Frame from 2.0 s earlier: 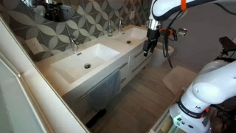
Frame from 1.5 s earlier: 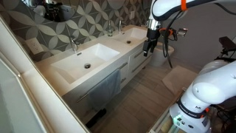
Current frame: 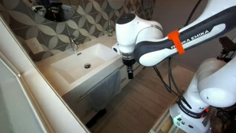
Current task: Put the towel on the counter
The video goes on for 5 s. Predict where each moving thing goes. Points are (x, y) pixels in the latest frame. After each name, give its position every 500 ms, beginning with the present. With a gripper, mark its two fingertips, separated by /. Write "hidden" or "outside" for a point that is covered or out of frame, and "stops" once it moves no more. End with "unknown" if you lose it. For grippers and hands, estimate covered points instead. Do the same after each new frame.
gripper: (129, 66)/(130, 77) (126, 66)/(129, 77) (118, 71)/(123, 82) (113, 72)/(119, 82) (112, 73)/(118, 82) (108, 74)/(114, 83) (105, 78)/(112, 87) (102, 79)/(108, 88) (100, 80)/(105, 87) (101, 81)/(103, 84) (101, 81)/(102, 83)

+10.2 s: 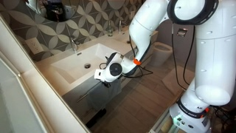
blue-grey towel: (105, 90) (105, 90) (105, 90) (105, 90) (105, 90) (106, 87) (110, 76) (116, 61) (120, 53) (125, 44) (128, 26)
gripper: (101, 80)/(102, 82) (102, 80)/(104, 83) (103, 80)/(104, 82) (103, 81)/(103, 81) (103, 81)/(103, 81) (105, 74)/(106, 74) (109, 58)/(109, 58) (117, 39)/(117, 39) (118, 39)/(118, 39) (128, 16)/(128, 16) (127, 3)/(127, 4)

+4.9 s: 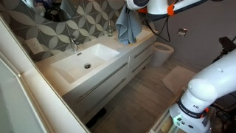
blue-grey towel: (128, 26) (122, 30) (124, 35) (121, 39) (119, 42) (120, 43) (121, 41) (123, 38) (121, 42) (120, 45) (121, 45)
gripper: (128, 3)/(127, 3) (125, 4)/(125, 4) (123, 13)/(123, 13) (120, 20)/(120, 20) (120, 26)/(120, 26) (123, 25)/(121, 28) (126, 14)/(122, 23) (129, 8)/(125, 18) (125, 19)/(122, 28) (125, 27)/(123, 36) (120, 35)/(118, 43)

